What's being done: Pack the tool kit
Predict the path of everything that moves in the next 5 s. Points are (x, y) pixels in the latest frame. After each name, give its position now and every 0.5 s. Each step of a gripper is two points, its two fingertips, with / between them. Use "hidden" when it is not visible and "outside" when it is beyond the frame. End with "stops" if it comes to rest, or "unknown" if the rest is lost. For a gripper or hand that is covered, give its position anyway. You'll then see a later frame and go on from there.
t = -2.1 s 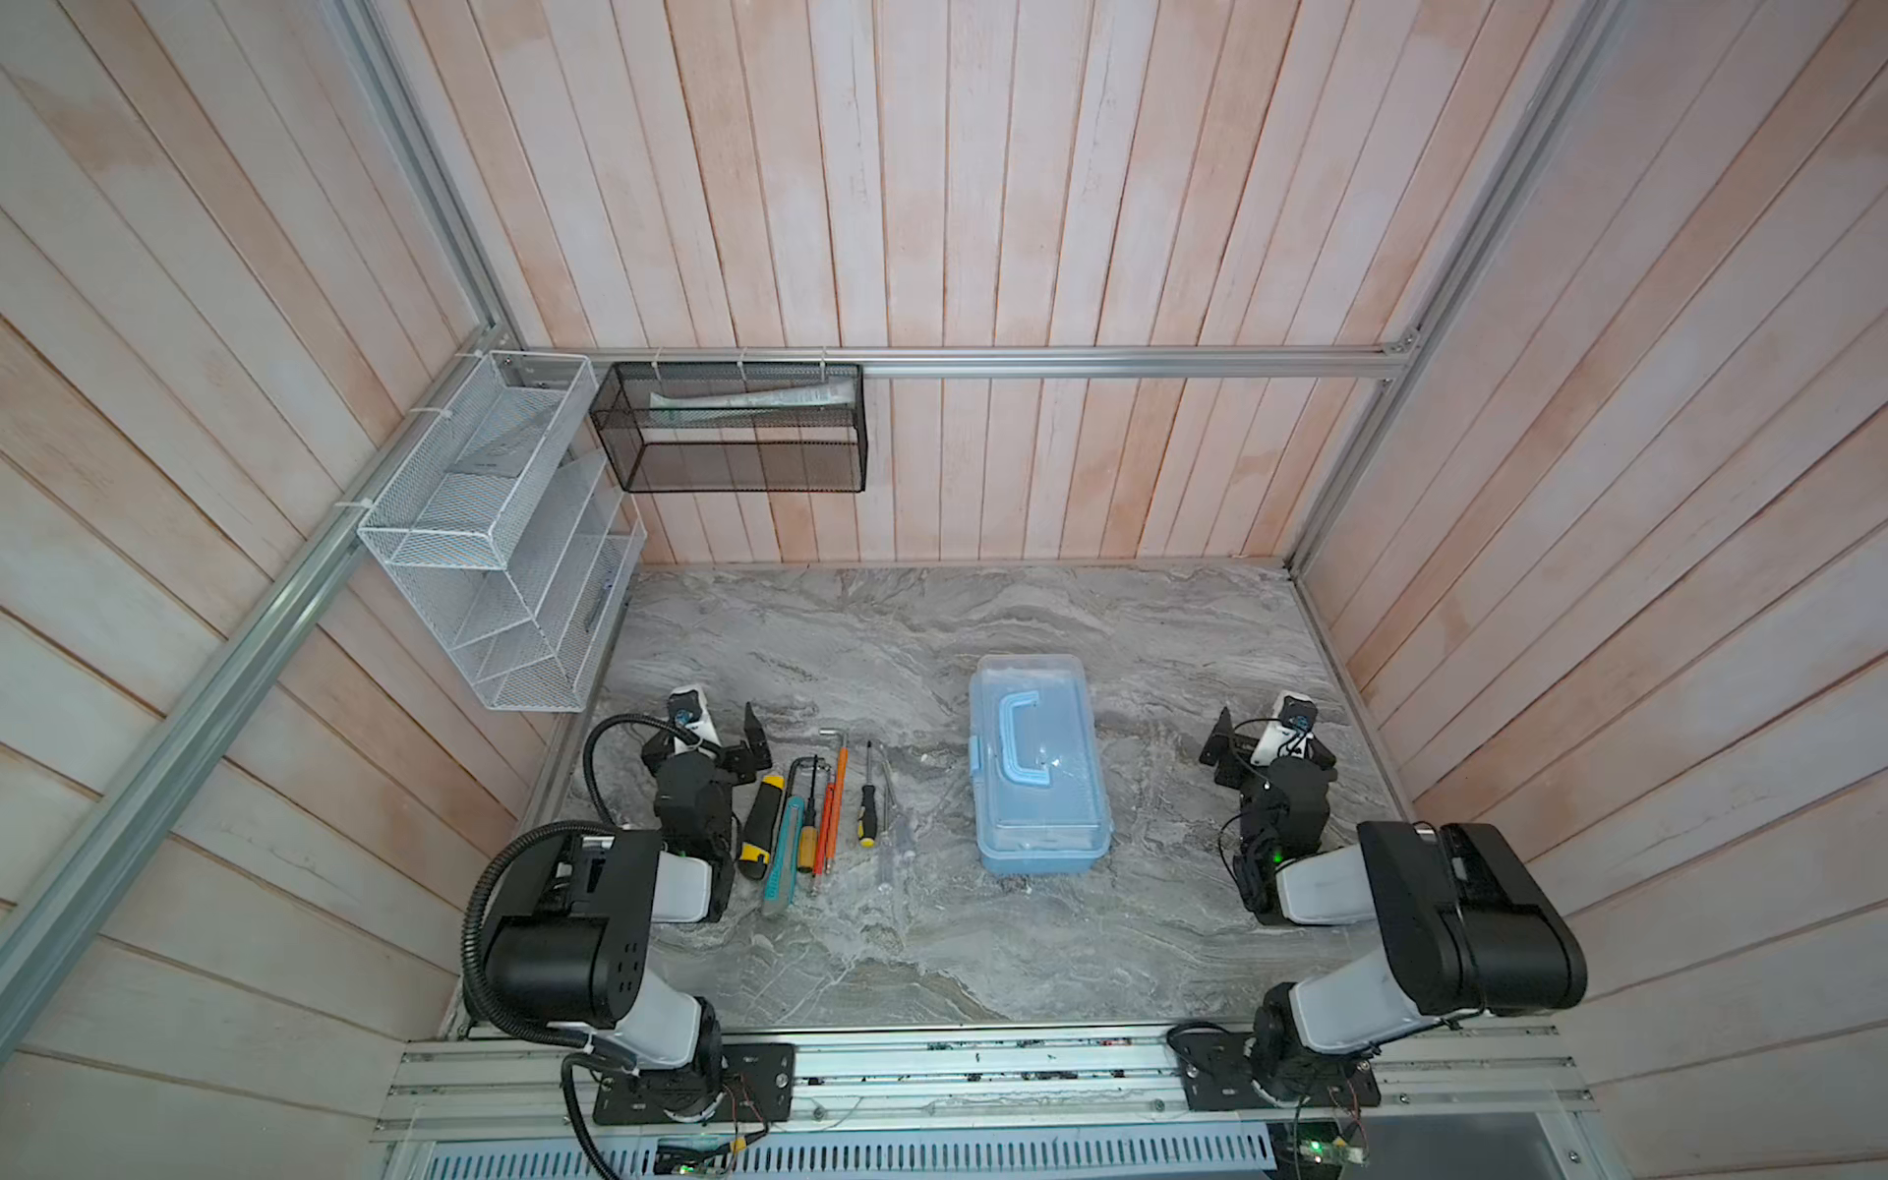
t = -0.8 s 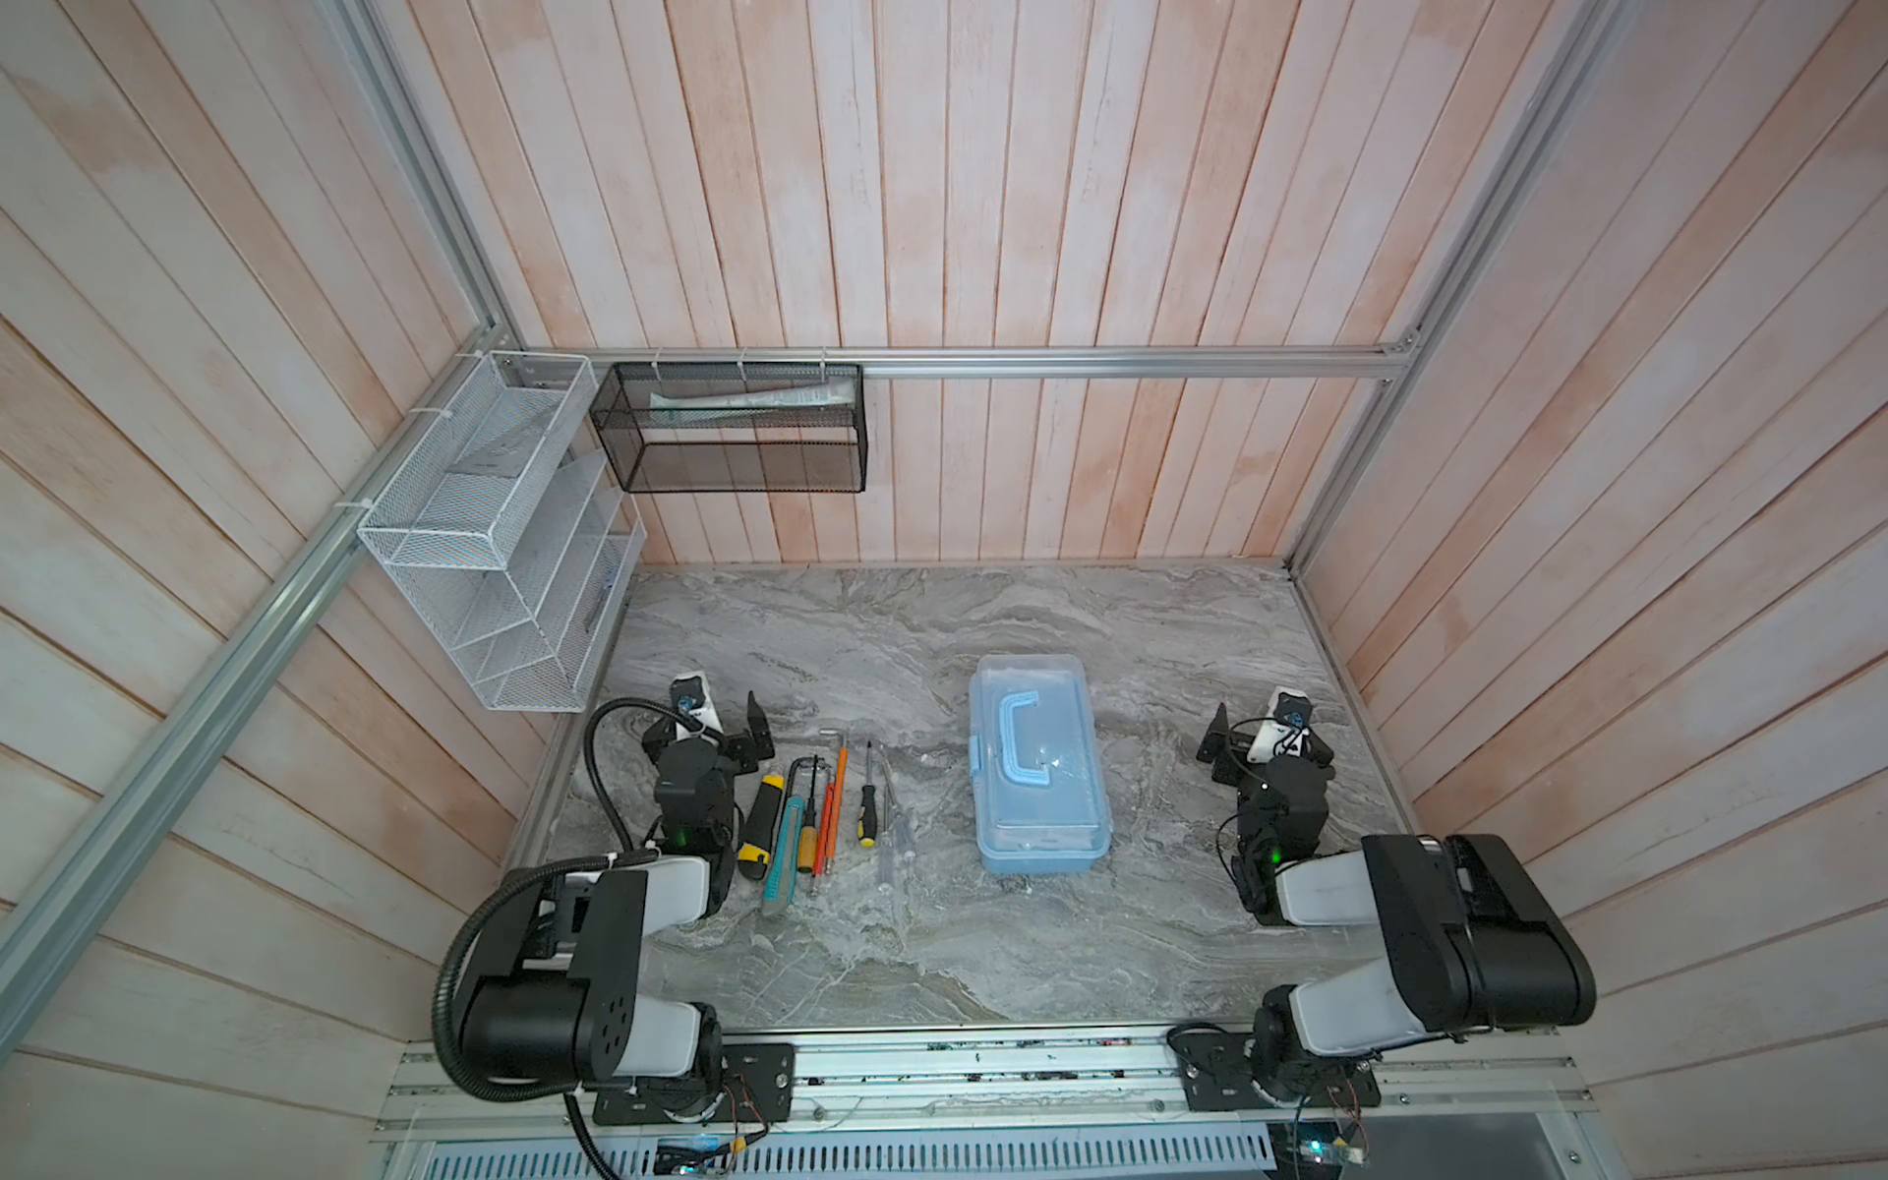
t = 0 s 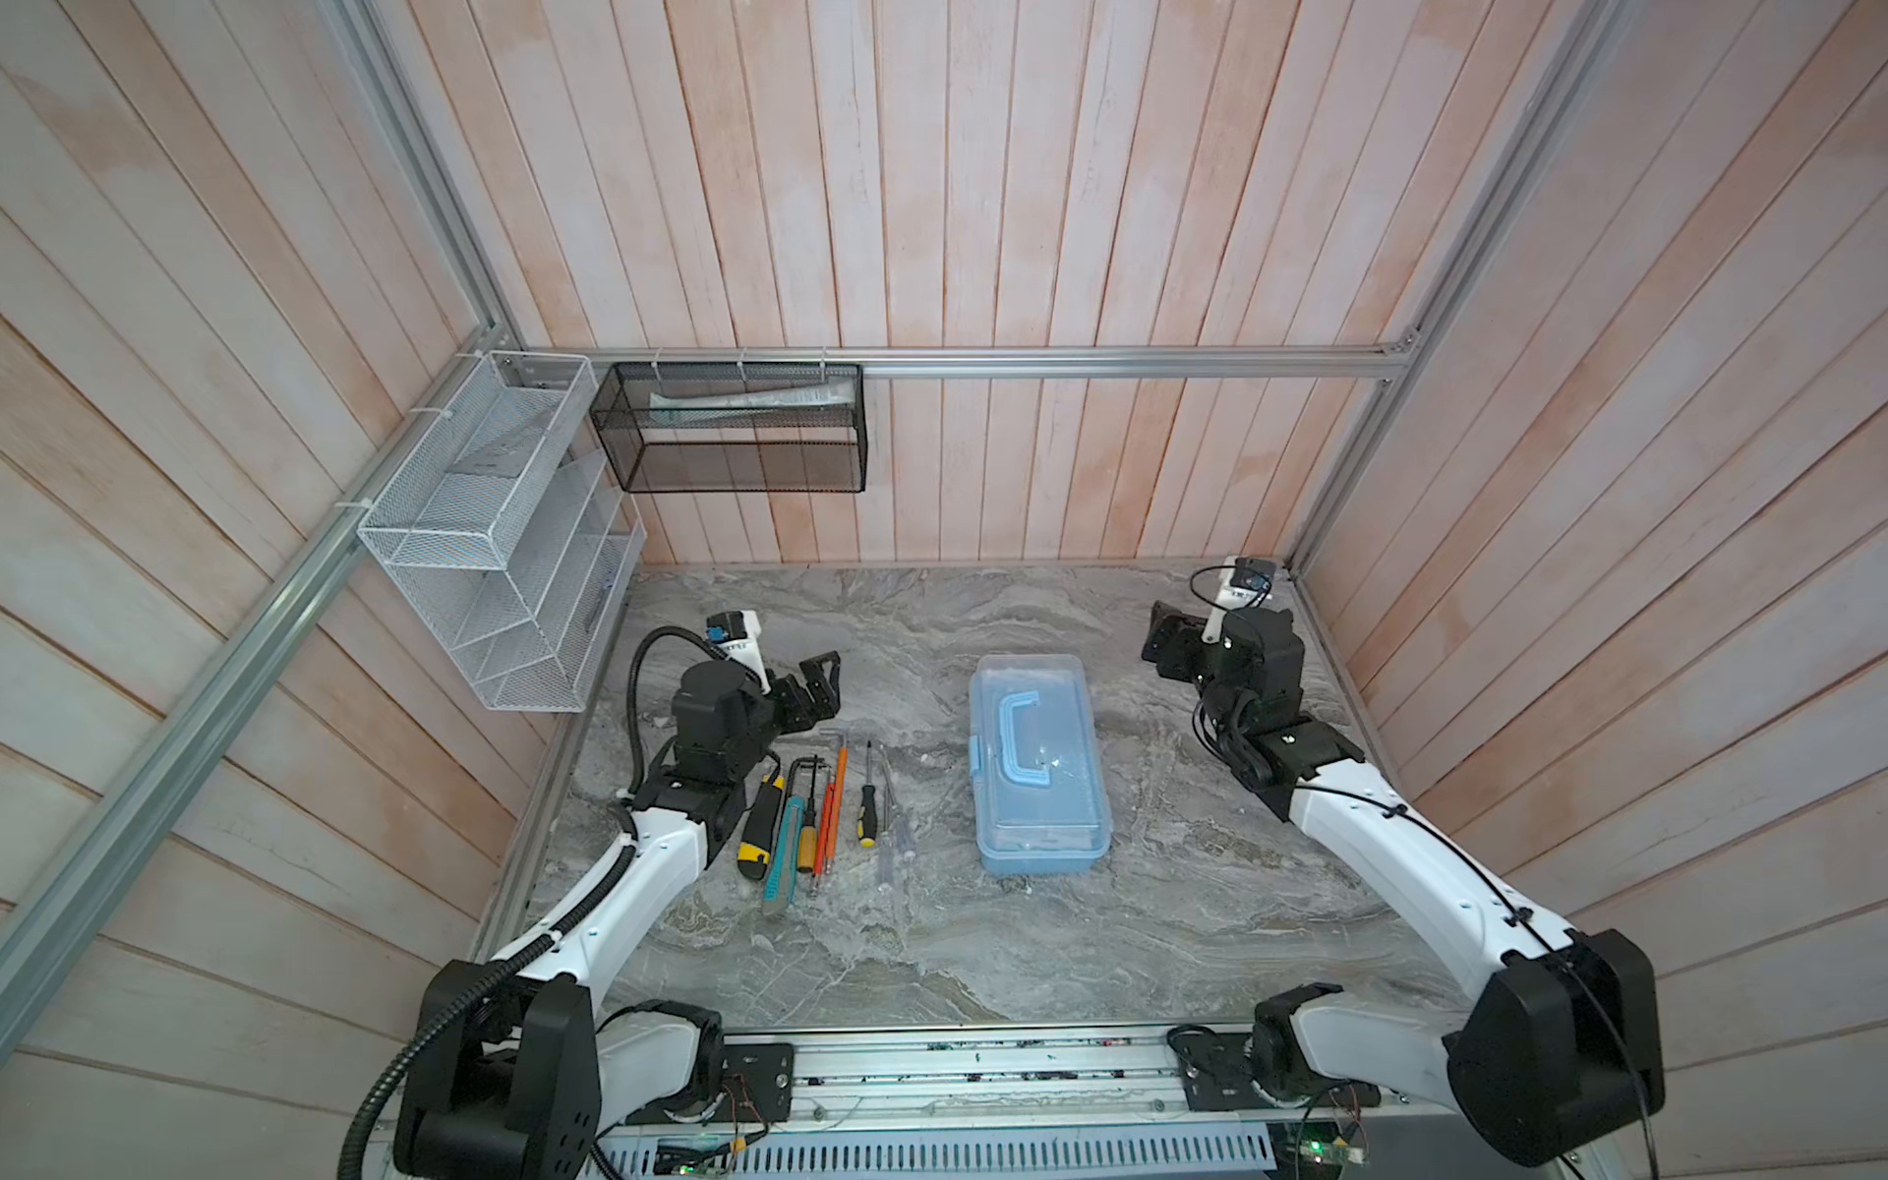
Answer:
robot's left gripper: (775, 671)/(836, 658) (874, 722)/(920, 715) (910, 756)/(951, 750) (933, 765)/(974, 760) (938, 759)/(978, 752) (940, 753)/(980, 745) (948, 750)/(988, 743) (955, 737)/(992, 732) (944, 744)/(973, 737) (964, 742)/(980, 732) (973, 733)/(982, 721)
robot's right gripper: (1157, 606)/(1219, 619) (1007, 669)/(1044, 669) (1004, 724)/(1025, 727) (993, 737)/(1017, 744) (989, 733)/(1009, 744) (982, 738)/(995, 749) (999, 742)/(1004, 746) (1013, 729)/(1016, 734) (1033, 715)/(1031, 720) stops

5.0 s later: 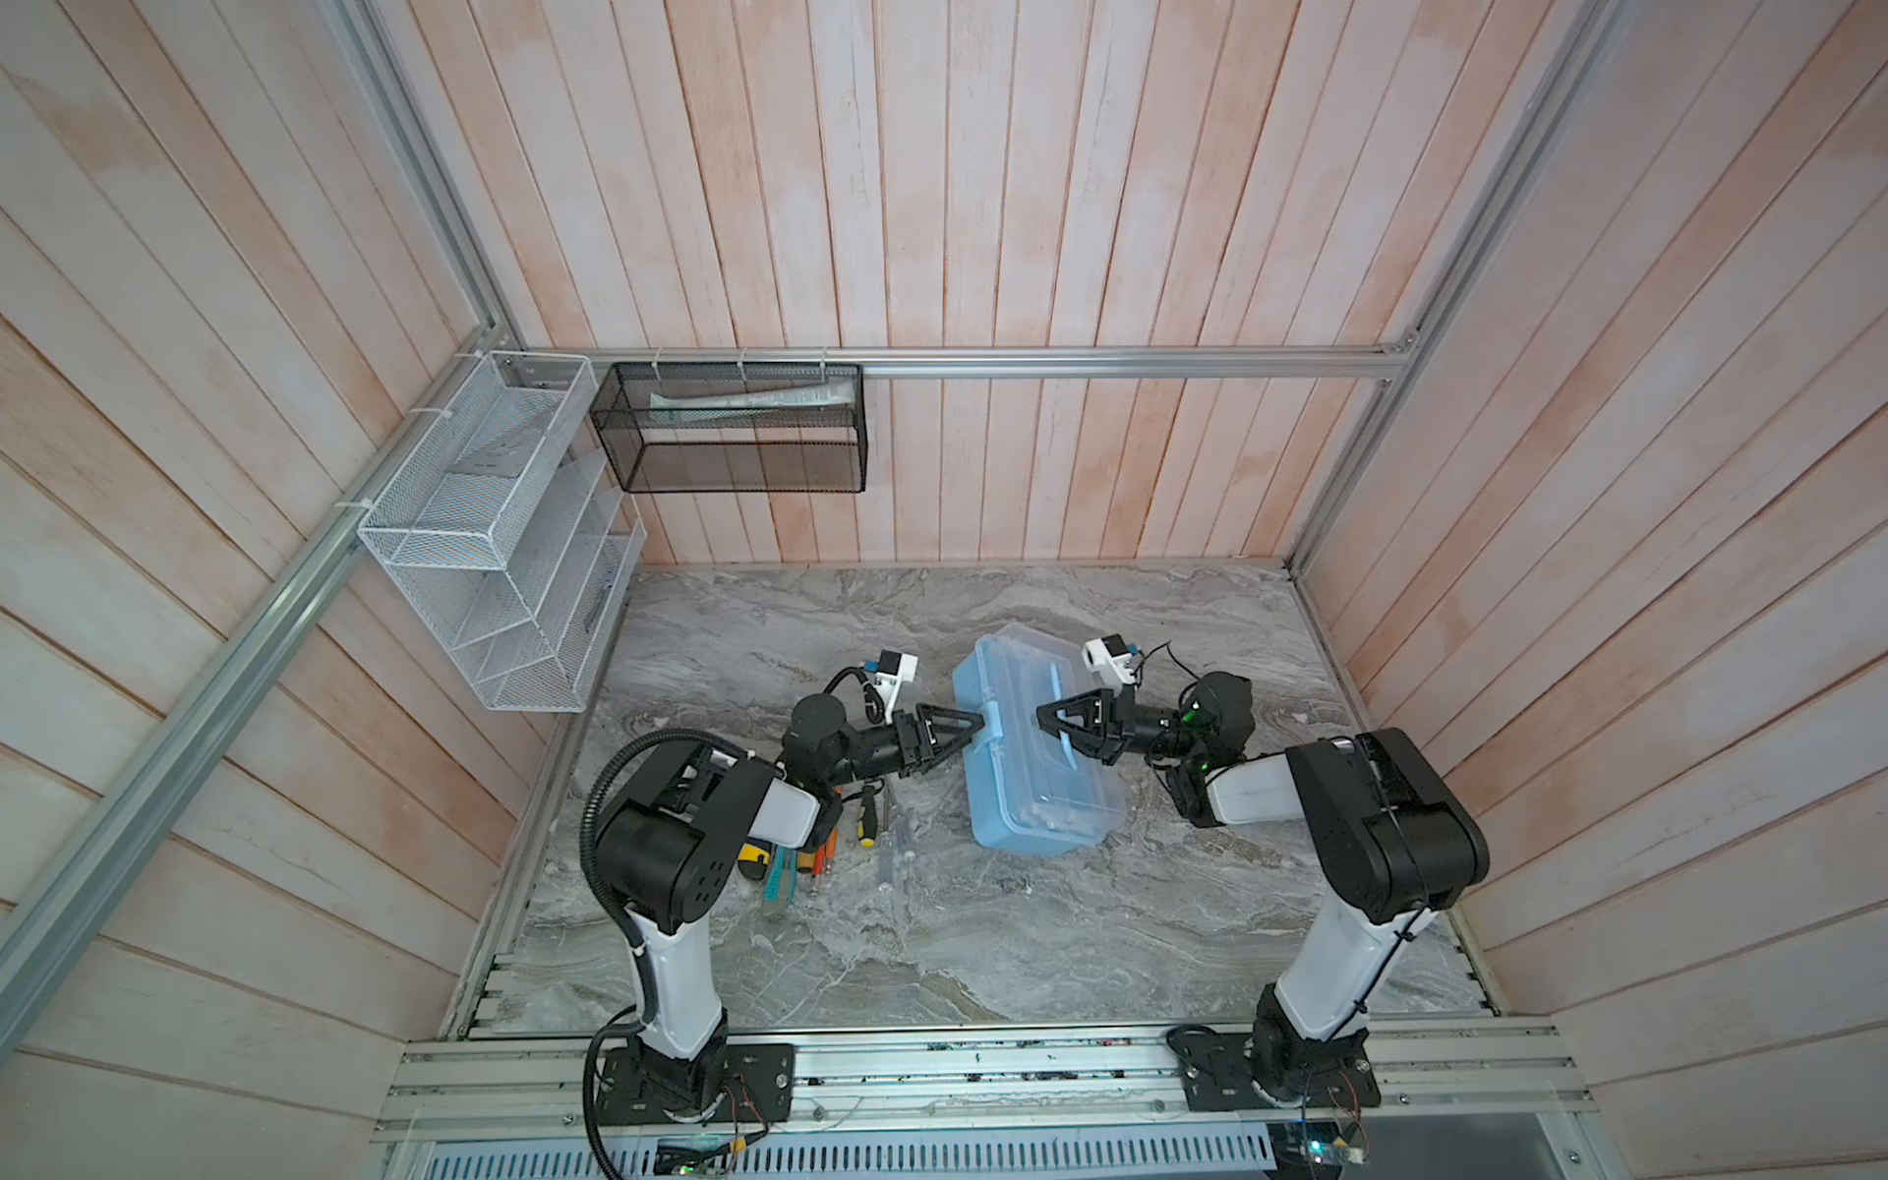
robot's left gripper: (973, 733)/(982, 721) (968, 735)/(969, 714) (960, 700)/(963, 686) (919, 709)/(948, 694) (951, 698)/(979, 685) (984, 696)/(1006, 683) (1000, 675)/(1021, 661) (1070, 643)/(1094, 633) (1096, 654)/(1125, 645) (1007, 648)/(1051, 646) (834, 759)/(884, 753)
robot's right gripper: (1037, 716)/(1035, 721) (1034, 715)/(1033, 720) (1035, 708)/(1035, 713) (1002, 707)/(1007, 710) (1025, 696)/(1026, 701) (1019, 707)/(1018, 712) (1042, 684)/(1047, 698) (1145, 656)/(1165, 672) (1178, 676)/(1200, 696) (1124, 673)/(1153, 685) (1008, 732)/(1040, 731)

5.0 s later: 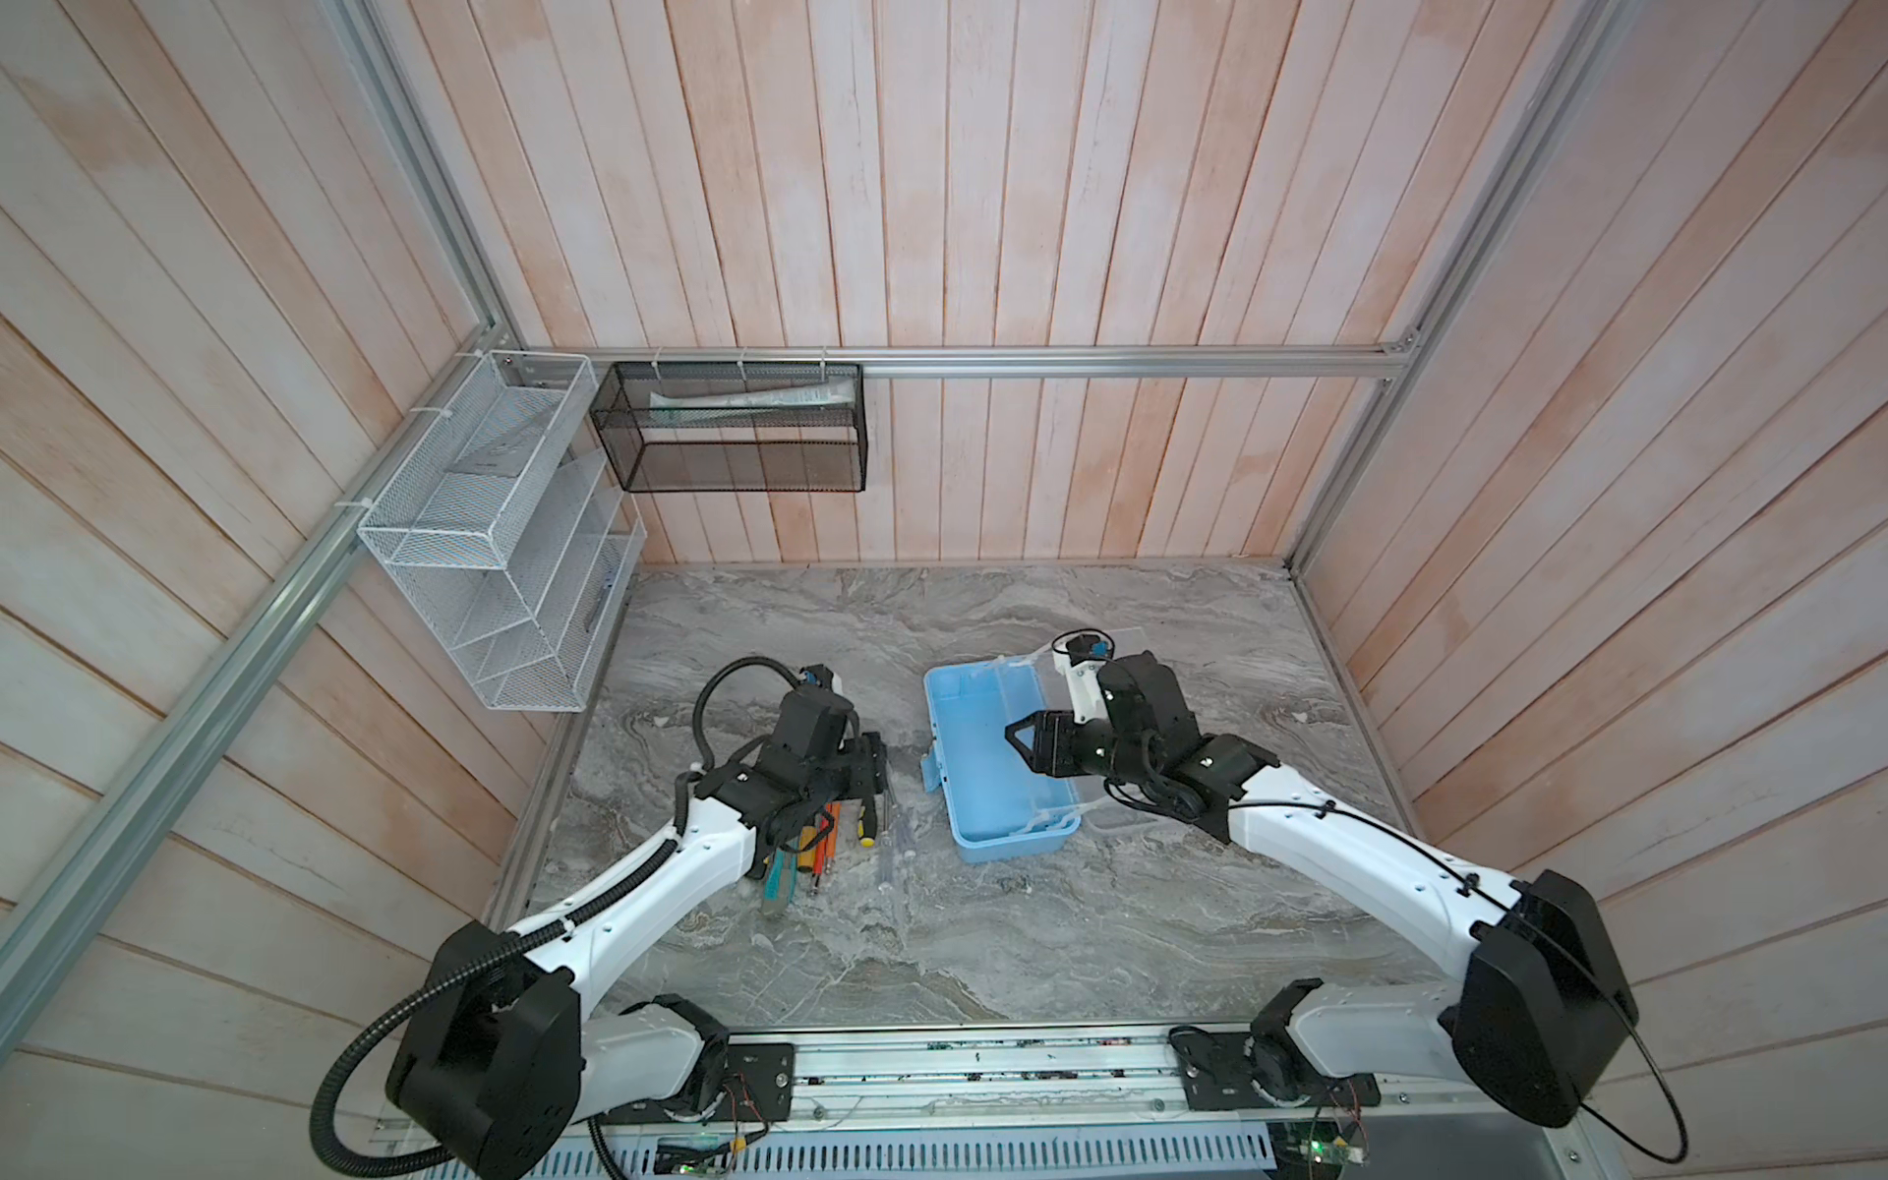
orange hex key: (838, 799) (838, 799) (838, 799) (838, 799) (838, 799) (844, 799) (850, 785) (956, 732) (1000, 755) stops
robot's left gripper: (834, 759)/(884, 753) (823, 817)/(847, 813) (845, 785)/(860, 782) (836, 779)/(854, 776) (834, 790)/(852, 787) (839, 786)/(845, 785) (843, 762)/(847, 761) (952, 710)/(956, 709) (999, 732)/(1002, 731) (1003, 728)/(1011, 725) (980, 719)/(1001, 715)
robot's right gripper: (1008, 732)/(1040, 731) (984, 748)/(1014, 747) (984, 742)/(1013, 741) (987, 738)/(1014, 738) (987, 741)/(1012, 742) (986, 739)/(1009, 741) (989, 736)/(1010, 739) (1027, 696)/(1046, 701) stops

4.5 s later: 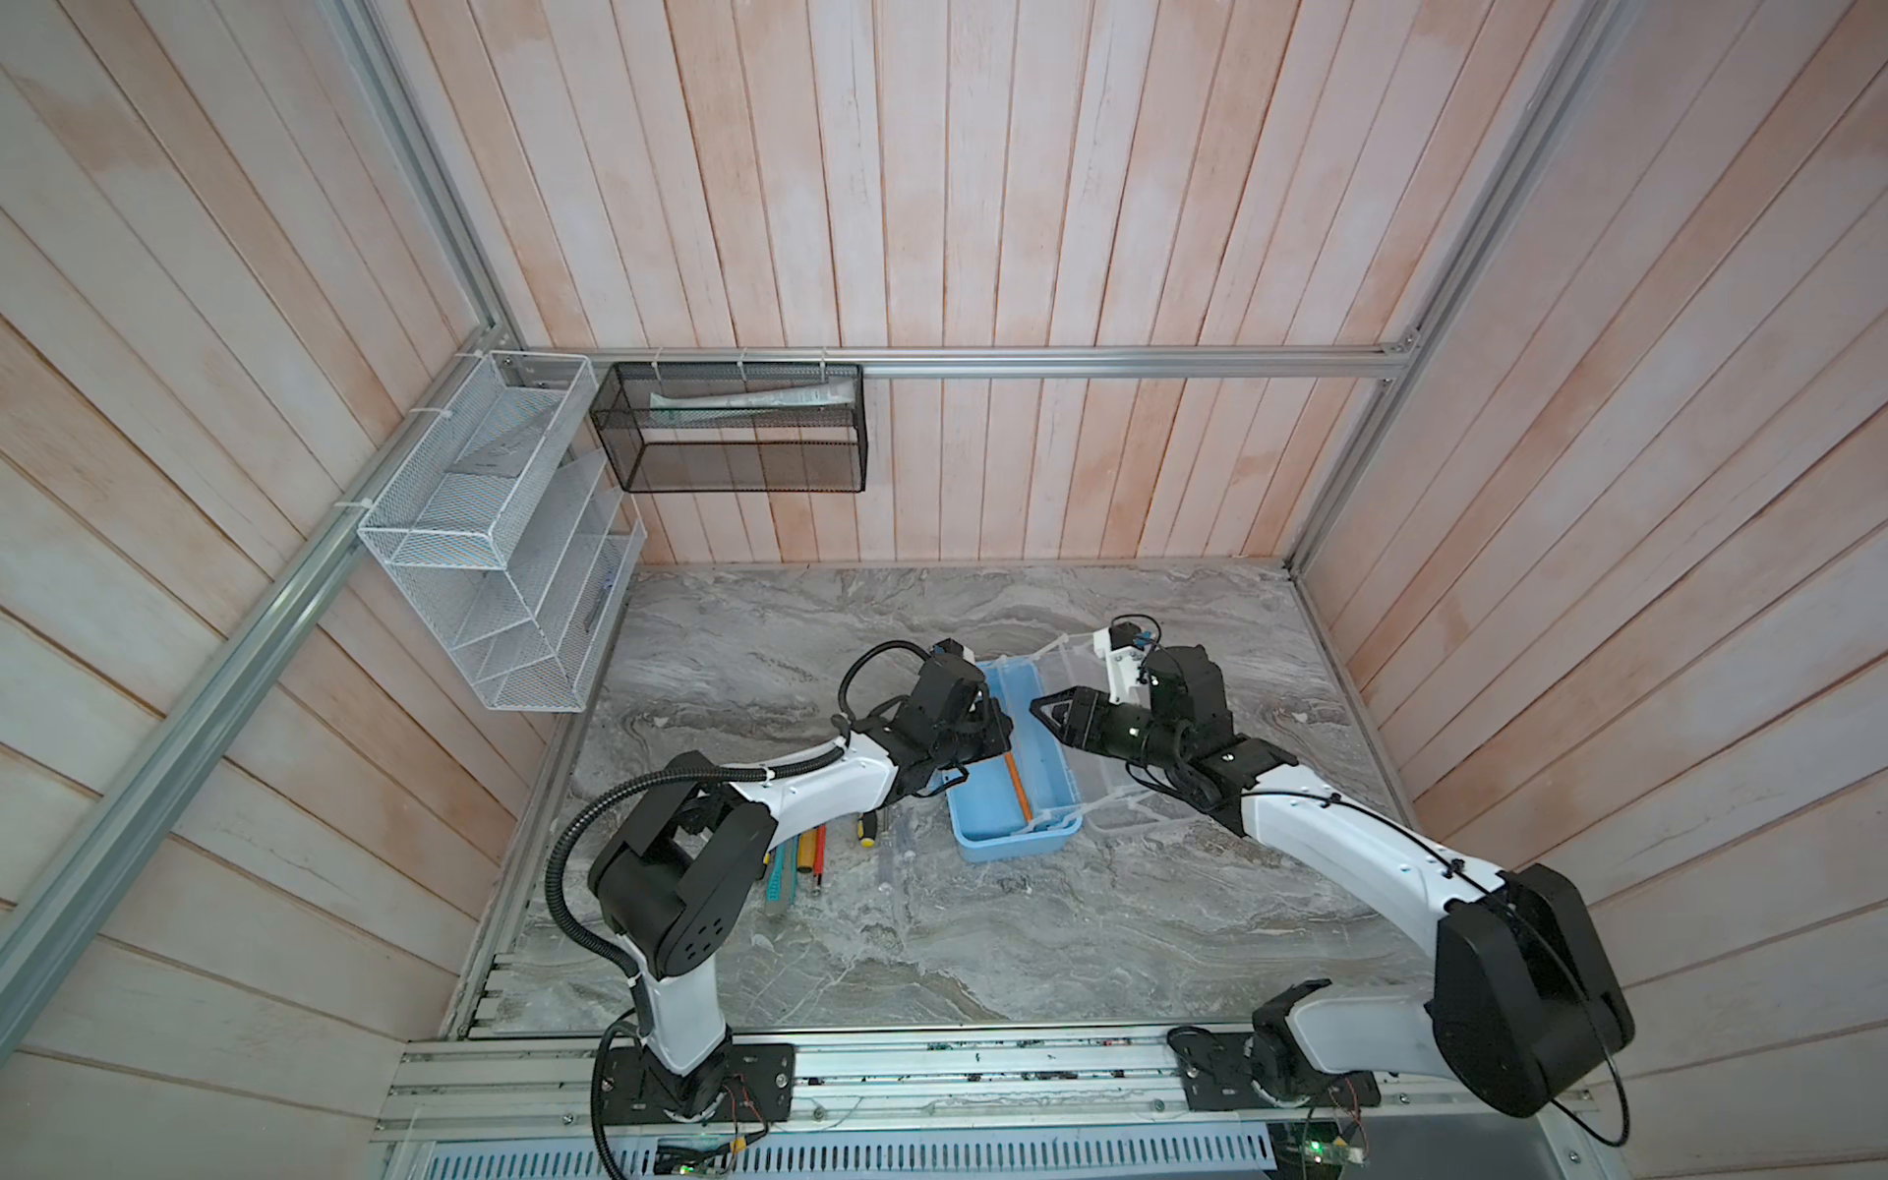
red hex key: (823, 829) (823, 829) (823, 829) (823, 829) (823, 829) (823, 829) (826, 827) (842, 811) (881, 769) (965, 756) (988, 768)
robot's left gripper: (1003, 728)/(1011, 725) (980, 719)/(1001, 715) (883, 745)/(923, 741) (823, 790)/(855, 784) (818, 805)/(842, 802) (817, 811)/(838, 808) (823, 806)/(835, 803) (832, 801)/(836, 801) (870, 713)/(874, 712) (969, 710)/(973, 709) (982, 731)/(986, 729)
robot's right gripper: (1032, 705)/(1052, 711) (1032, 705)/(1051, 711) (993, 715)/(1017, 715) (983, 730)/(1008, 728) (978, 738)/(1003, 737) (976, 739)/(1001, 738) (984, 740)/(1009, 740) (984, 738)/(1008, 739) (993, 714)/(1015, 717) (1012, 702)/(1033, 706) (1021, 712)/(1043, 717)

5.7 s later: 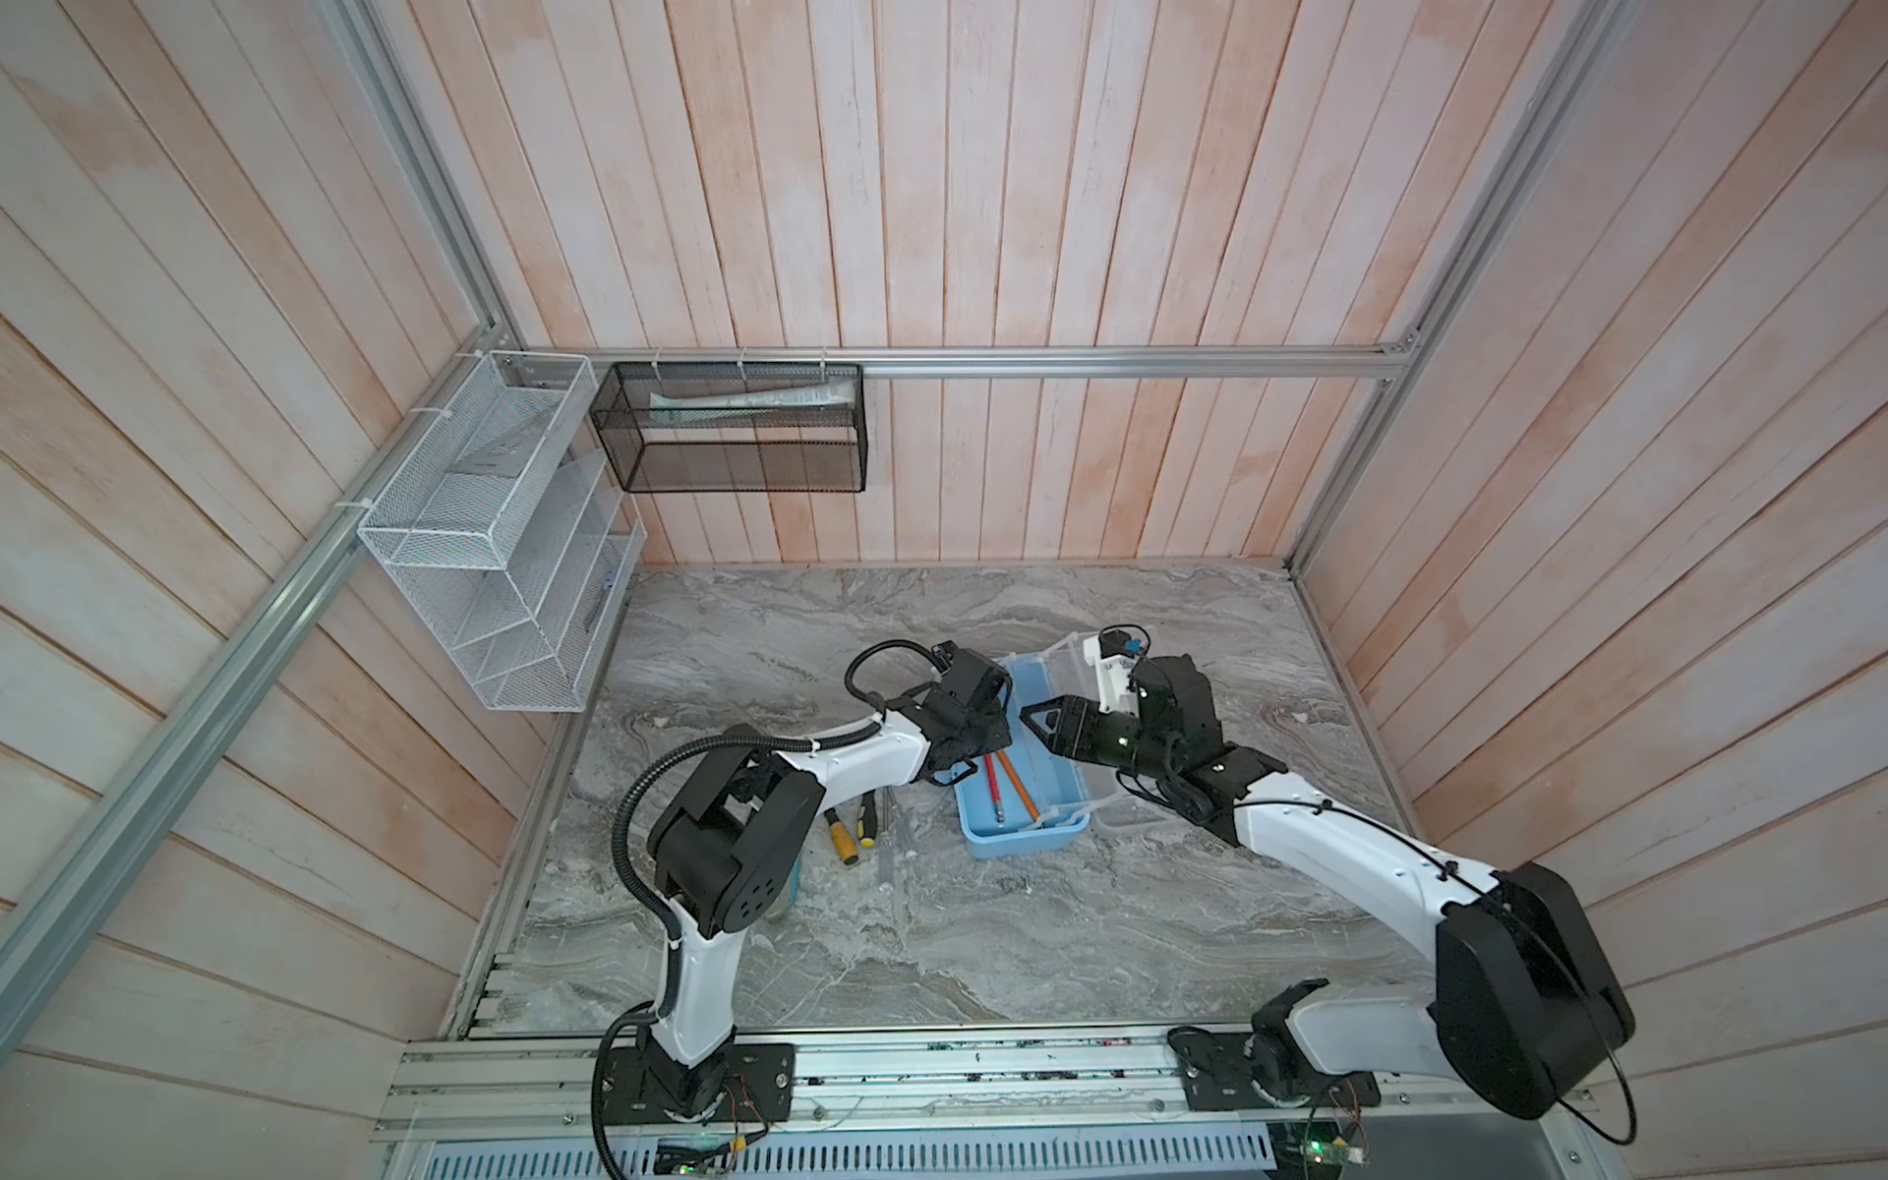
black hex key: hidden (788, 808) (788, 808) (786, 812) (784, 819) (792, 817) (799, 814) (861, 794) (928, 771) (986, 753) (989, 760)
teal utility knife: (785, 853) (785, 853) (785, 853) (787, 853) (795, 853) (809, 854) stops
robot's left gripper: (983, 730)/(992, 727) (913, 695)/(940, 689) (794, 787)/(817, 780) (783, 796)/(795, 792) (782, 800)/(793, 796) (785, 789)/(789, 788) (788, 789)/(791, 788) (836, 715)/(839, 714) (971, 690)/(973, 690) (984, 721)/(986, 721) (985, 727)/(989, 726)
robot's right gripper: (1023, 712)/(1045, 718) (1010, 695)/(1033, 697) (991, 713)/(1014, 714) (987, 718)/(1010, 719) (985, 721)/(1008, 722) (987, 720)/(1010, 721) (991, 711)/(1013, 713) (1000, 708)/(1021, 712) (1016, 700)/(1037, 704) (1027, 708)/(1048, 713) (1029, 708)/(1051, 713)

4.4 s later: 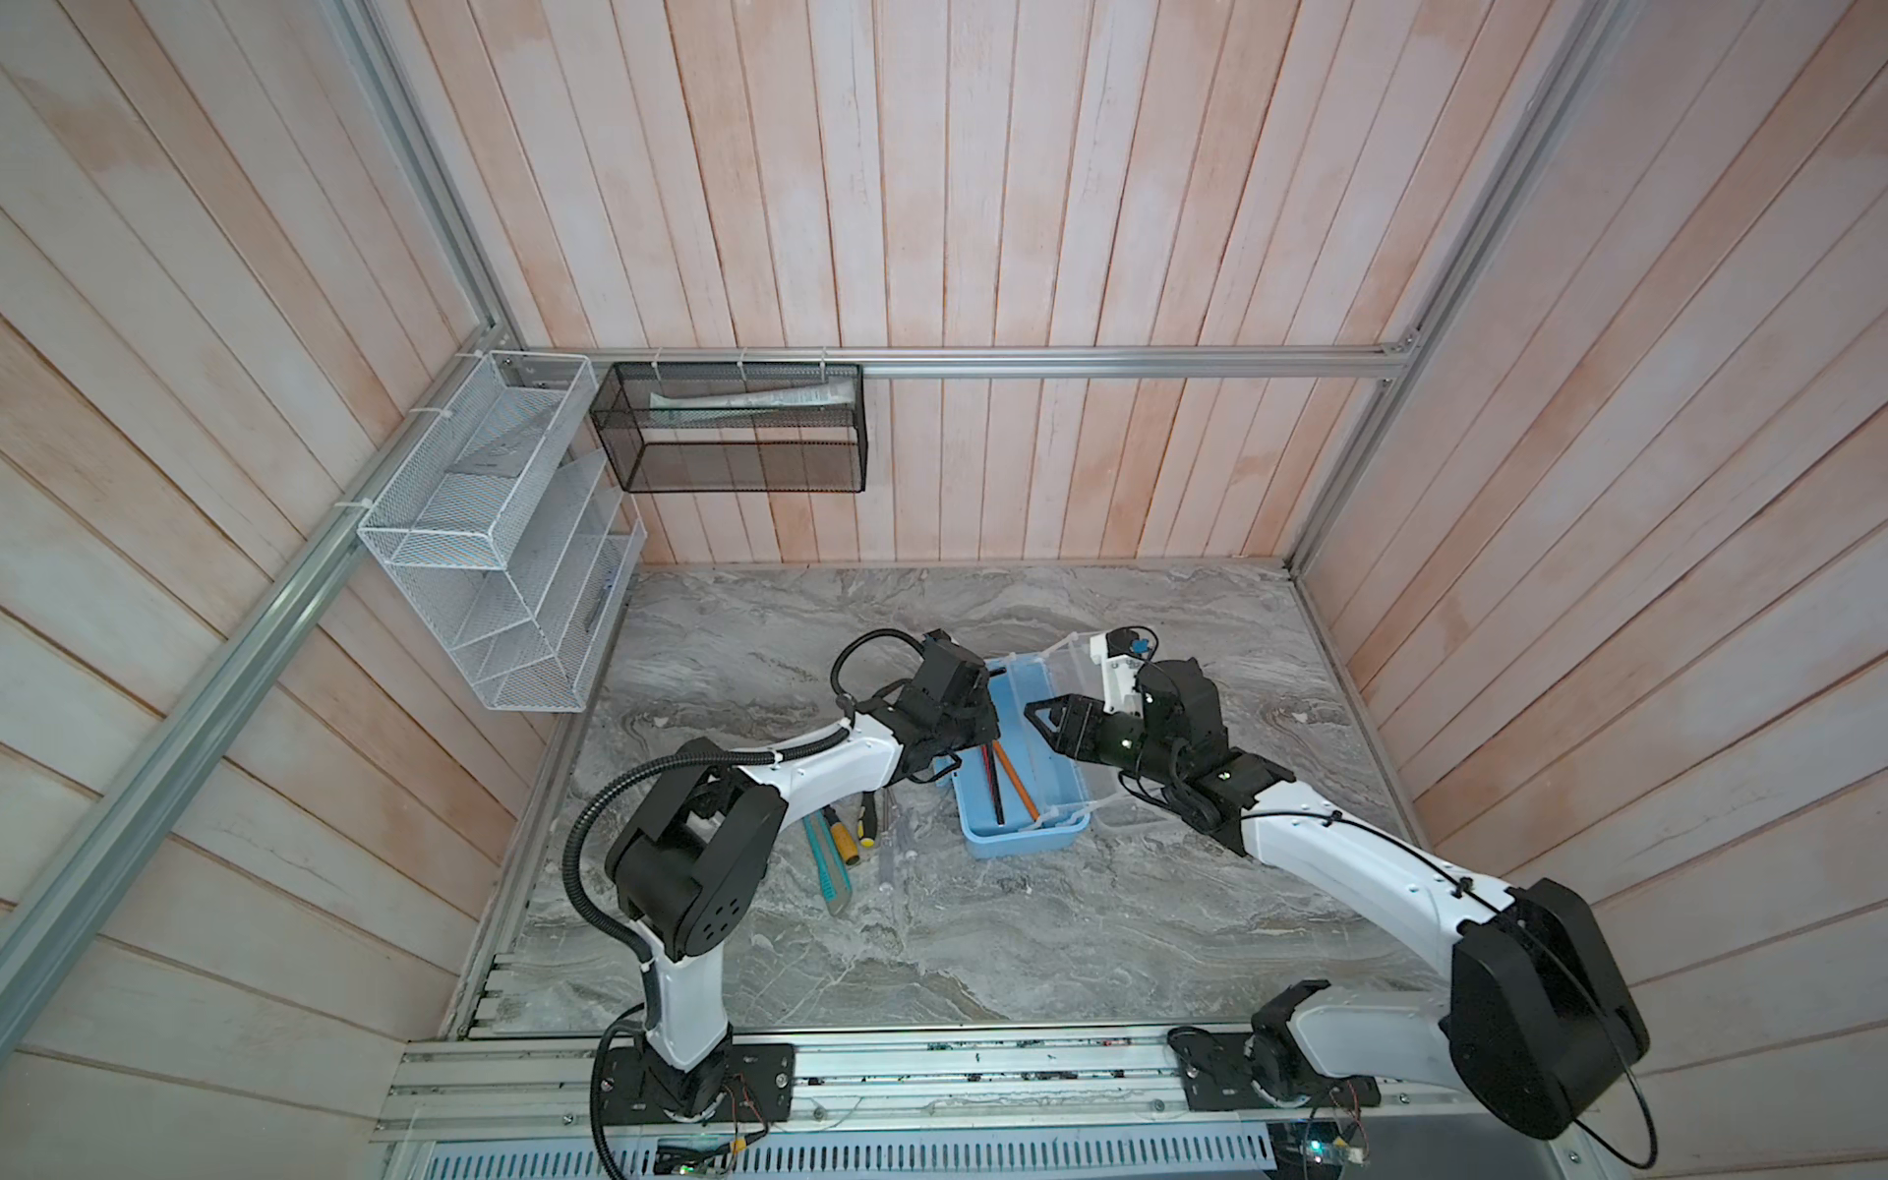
robot's left gripper: (983, 717)/(986, 716) (985, 726)/(989, 725) (983, 728)/(989, 727) (981, 719)/(991, 717) (878, 691)/(922, 688) (763, 788)/(808, 777) (739, 821)/(783, 805) (741, 830)/(782, 813) (752, 823)/(780, 811) (756, 814)/(785, 802) (759, 807)/(787, 796)
robot's right gripper: (1027, 708)/(1048, 713) (1029, 708)/(1051, 713) (1030, 708)/(1052, 713) (1029, 707)/(1051, 712) (999, 700)/(1031, 700) (973, 724)/(1005, 723) stops

